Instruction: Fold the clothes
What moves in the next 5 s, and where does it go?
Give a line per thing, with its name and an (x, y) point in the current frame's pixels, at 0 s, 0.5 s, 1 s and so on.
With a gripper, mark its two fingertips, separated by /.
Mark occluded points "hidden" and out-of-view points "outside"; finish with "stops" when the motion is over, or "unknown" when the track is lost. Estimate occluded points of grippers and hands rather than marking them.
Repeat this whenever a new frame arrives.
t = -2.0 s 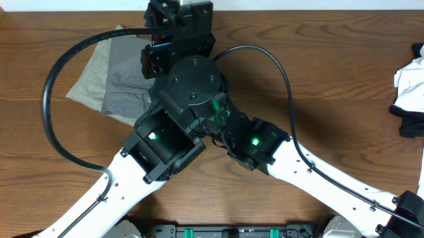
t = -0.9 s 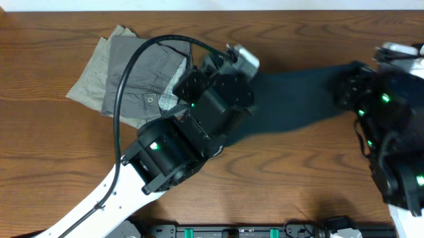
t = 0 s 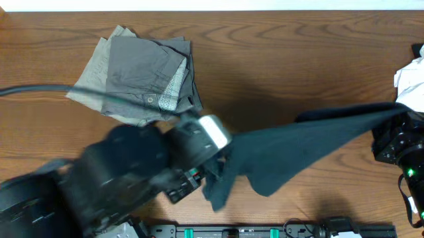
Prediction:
dark teal T-shirt: (288, 149) (290, 138) (284, 126) (278, 114) (288, 106) (295, 101) stops
robot's left gripper: (212, 133)/(213, 134) (231, 54)/(232, 54) (186, 49)/(212, 63) (202, 70)/(222, 83) (214, 93)/(230, 106) (214, 102)/(231, 116) (214, 96)/(234, 108) (218, 109)/(235, 115) (232, 112)/(232, 112) (212, 109)/(213, 109) (195, 104)/(213, 109)
robot's right gripper: (395, 105)/(395, 105) (350, 62)/(350, 62) (347, 60)/(372, 70) (333, 75)/(337, 77) (324, 71)/(324, 71) (342, 67)/(346, 70) (338, 53)/(348, 57) (302, 74)/(312, 77) (274, 75)/(277, 75) (256, 103)/(257, 103) (263, 103)/(264, 103)

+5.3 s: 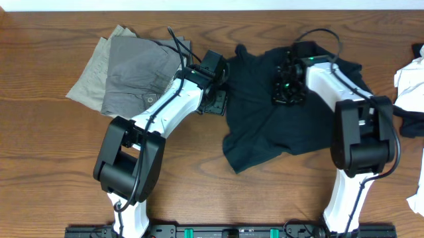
dark teal T-shirt: (296, 102) (298, 102) (297, 102) (297, 102) (297, 102) (297, 102) (296, 102) (296, 102) (295, 102) (292, 89) (287, 81)
robot's left gripper: (204, 103)/(222, 107) (223, 95)/(237, 99) (220, 102)/(221, 102) (203, 91)/(204, 91) (204, 103)/(222, 108) (247, 133)/(248, 134) (202, 133)/(203, 133) (227, 116)/(228, 116) (248, 116)/(249, 116) (232, 67)/(232, 67) (219, 72)/(229, 76)
robot's right gripper: (275, 104)/(276, 104) (279, 103)/(281, 104) (280, 103)/(281, 104) (279, 103)/(281, 103) (277, 102)/(282, 104) (277, 102)/(282, 104) (274, 102)/(282, 104) (294, 91)/(294, 91) (303, 93)/(303, 93) (302, 93)/(302, 93) (303, 96)/(306, 97)

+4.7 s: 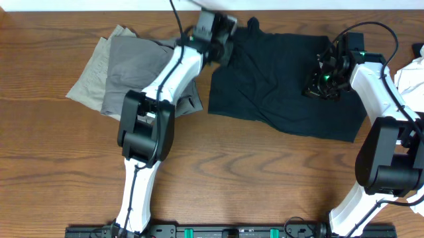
dark teal T-shirt: (286, 81) (287, 81) (288, 81) (288, 82) (287, 83) (287, 85) (286, 88) (284, 93) (283, 89) stops
robot's left gripper: (225, 48)/(231, 50) (226, 98)/(234, 102) (229, 110)/(241, 114) (230, 109)/(231, 110) (223, 111)/(224, 111) (224, 111)/(225, 111) (223, 113)/(224, 113) (213, 125)/(214, 125) (223, 111)/(223, 112) (220, 108)/(230, 117) (233, 126)/(242, 135)
robot's right gripper: (302, 93)/(303, 93) (303, 96)/(306, 97) (309, 99)/(312, 101) (322, 102)/(325, 104) (339, 117)/(345, 122) (328, 140)/(339, 149) (344, 143)/(344, 143) (366, 139)/(366, 139) (359, 117)/(359, 117) (350, 117)/(350, 117) (351, 116)/(351, 116)

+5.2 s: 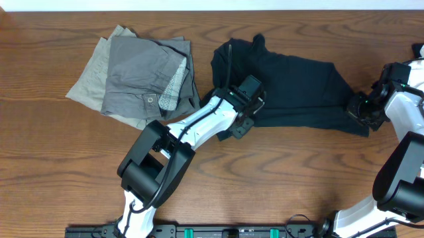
robot's left gripper: (231, 119)/(240, 127) (229, 142)/(230, 143) (236, 113)/(238, 116) (220, 110)/(236, 126) (227, 114)/(240, 125) (222, 114)/(223, 115) (236, 105)/(237, 105) (230, 98)/(245, 118) (235, 113)/(246, 126) (236, 117)/(239, 121) (236, 114)/(239, 118)

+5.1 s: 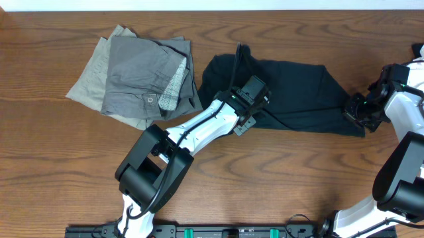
robot's left gripper: (236, 115)/(238, 117) (229, 114)/(230, 115) (198, 89)/(199, 90) (198, 91)/(199, 91) (198, 91)/(199, 91) (196, 89)/(196, 89) (195, 90)/(196, 90) (195, 90)/(196, 90) (195, 90)/(196, 90) (195, 90)/(196, 90) (192, 84)/(193, 85)
robot's right gripper: (346, 117)/(346, 118) (345, 117)/(346, 118) (354, 121)/(357, 123) (351, 121)/(358, 129) (345, 120)/(345, 120) (375, 96)/(375, 96) (366, 117)/(367, 118) (355, 120)/(360, 127) (340, 112)/(347, 119) (341, 117)/(341, 117) (373, 93)/(373, 93)

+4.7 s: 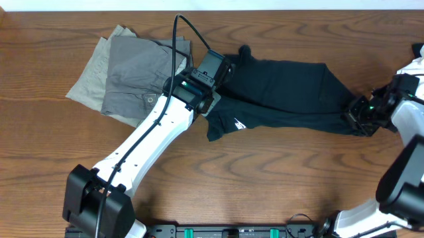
dark teal T-shirt: (278, 95) (288, 89) (297, 99) (296, 114) (303, 108) (304, 113) (301, 118) (299, 112) (298, 108) stops
robot's left gripper: (195, 90)/(195, 90) (182, 75)/(183, 75) (180, 69)/(181, 70) (142, 54)/(144, 55) (200, 52)/(200, 53) (178, 71)/(180, 72) (165, 31)/(166, 32) (216, 26)/(216, 26) (196, 26)/(218, 47) (204, 83)/(223, 95) (208, 111)/(223, 120)
robot's right gripper: (344, 116)/(344, 116) (388, 84)/(388, 84) outside outside outside outside outside (386, 49)/(386, 49) (370, 49)/(385, 62) (364, 86)/(375, 96) (356, 94)/(368, 104)

